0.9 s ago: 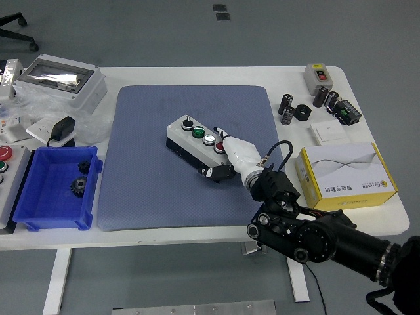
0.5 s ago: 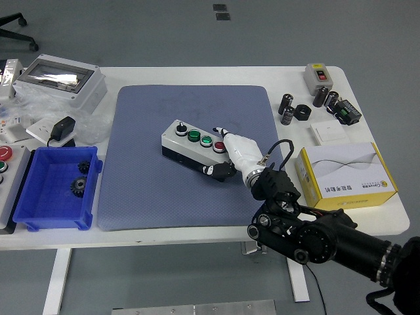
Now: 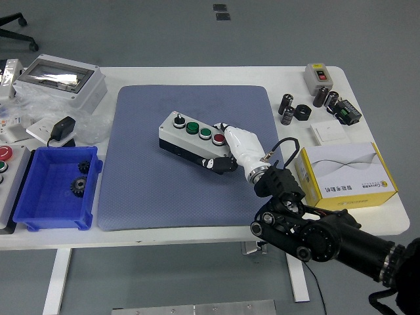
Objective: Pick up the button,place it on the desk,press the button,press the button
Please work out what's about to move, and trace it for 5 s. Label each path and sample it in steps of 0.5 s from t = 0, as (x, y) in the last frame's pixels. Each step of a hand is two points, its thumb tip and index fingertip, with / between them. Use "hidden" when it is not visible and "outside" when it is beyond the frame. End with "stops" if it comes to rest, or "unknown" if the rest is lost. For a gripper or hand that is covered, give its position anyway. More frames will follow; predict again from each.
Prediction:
grey push-button control box: (195, 142) (175, 136) (177, 159) (179, 171) (180, 171) (182, 172) (184, 175) (186, 175) stops
white and black robot hand: (198, 161)/(213, 126) (183, 161)/(190, 117) (187, 180)/(186, 137) (190, 191)/(186, 150) (191, 191)/(187, 151) (192, 191)/(189, 151) (194, 194)/(192, 154) (197, 194)/(194, 154) (199, 192)/(195, 150) (201, 189)/(197, 144) (207, 187)/(201, 140)

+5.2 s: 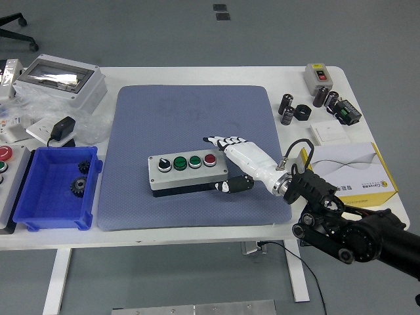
white and black robot hand: (209, 186)/(203, 138) (216, 191)/(207, 144) (220, 194)/(210, 151) (224, 189)/(213, 150) (255, 170)/(245, 131) (255, 177)/(240, 142) (237, 166)/(219, 146) (232, 174)/(211, 156) (232, 183)/(208, 162) (235, 170)/(212, 148) (259, 119)/(248, 93)

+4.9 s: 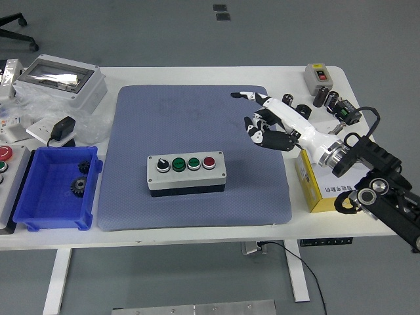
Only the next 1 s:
white and black robot hand: (246, 118)/(231, 94) (313, 125)/(316, 88) (326, 111)/(307, 106)

